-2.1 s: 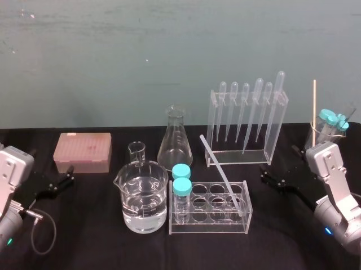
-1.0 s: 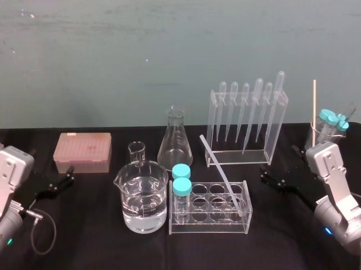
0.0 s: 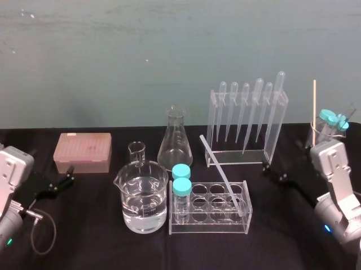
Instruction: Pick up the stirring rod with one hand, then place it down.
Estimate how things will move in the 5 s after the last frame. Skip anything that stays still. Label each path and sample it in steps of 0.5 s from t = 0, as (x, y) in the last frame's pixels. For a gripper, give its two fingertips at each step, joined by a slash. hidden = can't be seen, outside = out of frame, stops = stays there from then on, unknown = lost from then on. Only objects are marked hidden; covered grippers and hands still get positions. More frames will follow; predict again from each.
translucent white stirring rod: (222, 175) (222, 175) (222, 175) (222, 175) (222, 175) (222, 175) (223, 171) (230, 150) (236, 128) (242, 125) (246, 133)
robot's right gripper: (265, 156)/(297, 142) (244, 115)/(280, 96) (194, 143)/(221, 121) (189, 159)/(214, 141) (190, 159)/(215, 142) (193, 155)/(211, 144) (200, 152)/(206, 148) (203, 151)/(205, 150) (218, 106)/(221, 104) (236, 105)/(239, 103) (236, 105)/(239, 103)

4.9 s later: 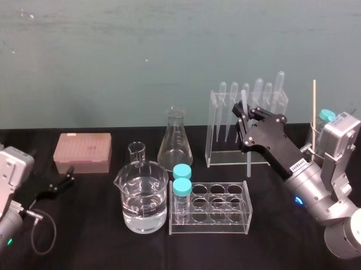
translucent white stirring rod: (246, 133) (246, 132) (246, 132) (246, 132) (246, 132) (246, 132) (246, 132) (246, 132) (241, 137) (232, 148) (226, 158)
robot's right gripper: (236, 105)/(239, 103) (236, 104)/(239, 102) (236, 104)/(239, 102) (236, 104)/(239, 102) (236, 104)/(239, 102) (236, 104)/(239, 102) (236, 104)/(239, 102) (236, 104)/(239, 102) (229, 110)/(232, 108) (220, 121)/(223, 119) (209, 133)/(212, 131)

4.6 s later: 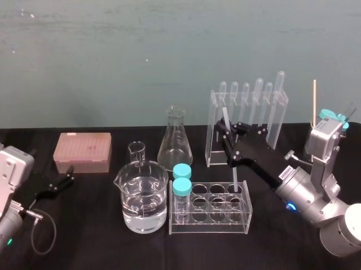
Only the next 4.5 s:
translucent white stirring rod: (231, 150) (225, 160) (222, 167) (223, 171) (223, 175) stops
robot's right gripper: (218, 123)/(220, 121) (207, 136)/(209, 134) (206, 144)/(208, 142) (206, 144)/(209, 141) (199, 147)/(212, 135) (196, 145)/(219, 122) (240, 107)/(272, 90) (254, 145)/(285, 132) stops

